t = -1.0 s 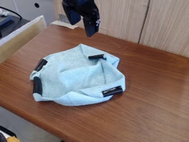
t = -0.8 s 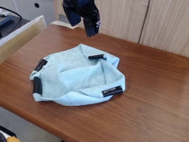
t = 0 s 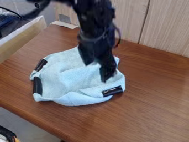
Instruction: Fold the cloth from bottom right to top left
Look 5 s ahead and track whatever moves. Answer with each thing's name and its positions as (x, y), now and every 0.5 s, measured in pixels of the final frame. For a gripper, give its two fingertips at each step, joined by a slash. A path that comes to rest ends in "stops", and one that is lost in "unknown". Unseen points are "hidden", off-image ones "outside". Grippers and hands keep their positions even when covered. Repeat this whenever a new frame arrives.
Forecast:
light blue cloth with black tape: (79, 76) (79, 76) (80, 76) (80, 77) (79, 73) (79, 67) (77, 62) (73, 59) (74, 62) (74, 60) (74, 60)
black robot gripper: (87, 65)/(104, 82) (93, 84)/(109, 103) (98, 91)/(109, 103) (101, 92)/(105, 98) (92, 73)/(96, 76) (81, 48)/(84, 51) (65, 38)/(69, 41) (48, 48)/(53, 50) (53, 58)/(57, 60) (50, 55)/(60, 56) (50, 54)/(65, 53)

